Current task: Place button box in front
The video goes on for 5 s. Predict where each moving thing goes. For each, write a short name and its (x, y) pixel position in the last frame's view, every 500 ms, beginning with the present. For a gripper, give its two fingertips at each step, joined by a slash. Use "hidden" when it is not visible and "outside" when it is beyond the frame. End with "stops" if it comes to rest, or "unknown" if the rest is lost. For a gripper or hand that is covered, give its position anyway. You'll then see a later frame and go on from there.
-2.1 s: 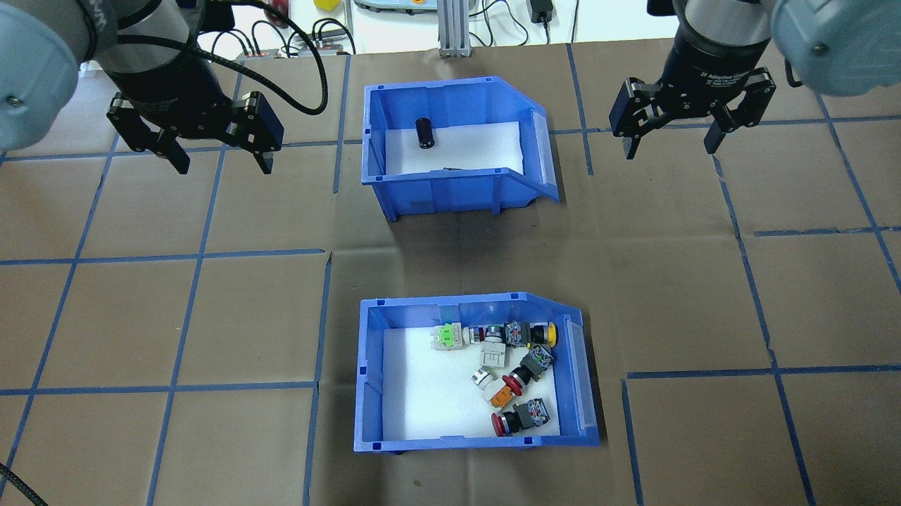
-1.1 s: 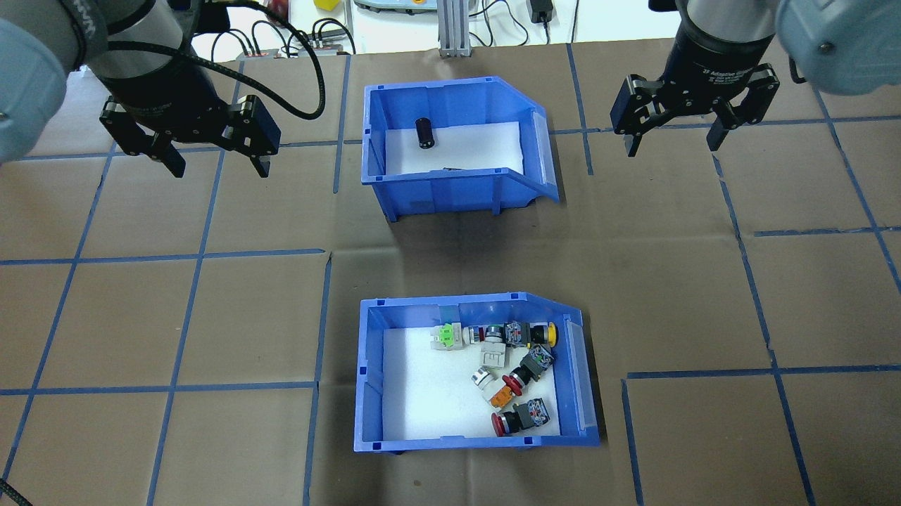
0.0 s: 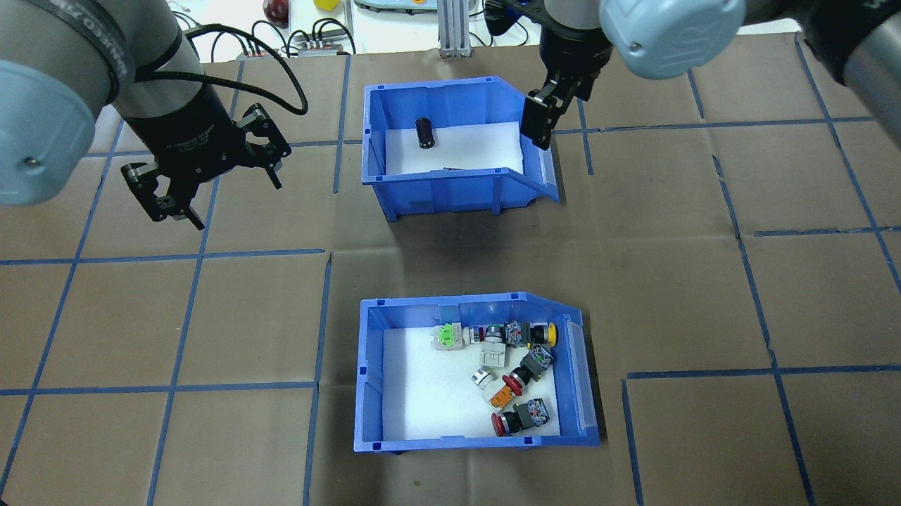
blue bin with push buttons: (476, 372) (476, 372) (476, 372) (476, 372) (476, 372) (476, 372) (476, 372) (476, 372) (476, 367) (470, 337) (440, 249)
blue bin with black capacitors: (459, 148) (459, 148) (459, 148) (459, 148) (459, 148) (459, 148) (469, 131) (535, 85) (632, 66) (711, 109) (732, 164)
robot's left gripper: (203, 223)/(274, 187) (251, 282)/(307, 229) (327, 333)/(365, 273) (388, 390)/(418, 326) (415, 416)/(432, 349) (439, 455)/(441, 385) (448, 474)/(446, 404) (443, 483)/(440, 426) (451, 447)/(450, 441) (457, 415)/(457, 415) (412, 316)/(412, 316)
robot's right gripper: (540, 144)/(578, 99) (478, 139)/(499, 91) (434, 164)/(443, 118) (432, 192)/(439, 150) (436, 203)/(440, 178) (438, 193)/(438, 190) (443, 168)/(443, 165) (515, 106)/(514, 103) (625, 92)/(625, 89) (705, 151)/(704, 147) (741, 224)/(740, 220)

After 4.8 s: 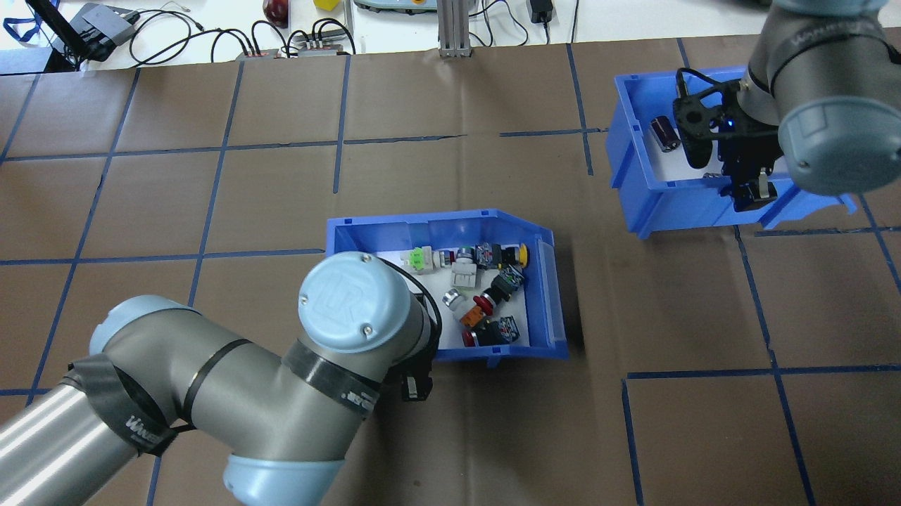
blue bin with push buttons: (446, 288) (428, 181) (432, 137) (467, 143) (468, 145) (469, 149) stops
blue bin with black capacitors: (726, 150) (740, 187) (740, 198) (739, 201) (732, 214) (719, 230) (689, 248) (648, 267) (591, 290) (533, 306) (509, 316)
robot's left gripper: (428, 358)/(428, 358) (408, 240)/(408, 240) (427, 187)/(427, 187) (451, 191)/(451, 190) (453, 194)/(453, 189) (453, 207)/(453, 172) (432, 209)/(434, 164) (330, 214)/(363, 160) (227, 194)/(298, 165) (197, 186)/(270, 192) (195, 183)/(266, 194)
robot's right gripper: (725, 198)/(724, 194) (753, 246)/(751, 242) (752, 254)/(751, 249) (751, 257)/(749, 252) (747, 268)/(746, 264) (734, 287)/(732, 282) (698, 306)/(697, 301) (642, 327)/(641, 322) (575, 360)/(574, 354) (503, 374)/(503, 368) (489, 384)/(489, 373)

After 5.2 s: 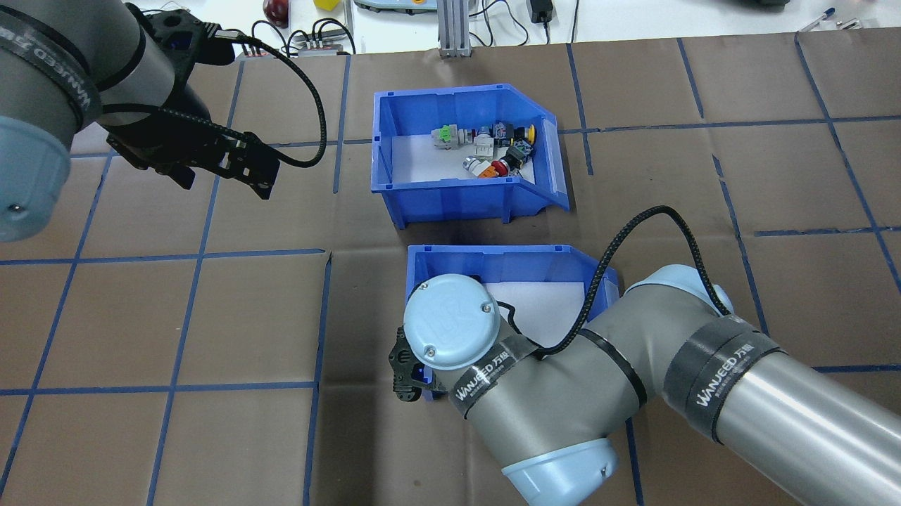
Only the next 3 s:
robot's left gripper: (195, 183)/(266, 194) (195, 184)/(266, 193) (187, 178)/(259, 187) (170, 174)/(243, 180) (161, 177)/(236, 183) stops
robot's right gripper: (491, 412)/(491, 352) (491, 411)/(492, 345) (507, 379)/(512, 309) (521, 293)/(565, 241) (593, 223)/(663, 206) (645, 194)/(722, 191) (648, 194)/(726, 192)

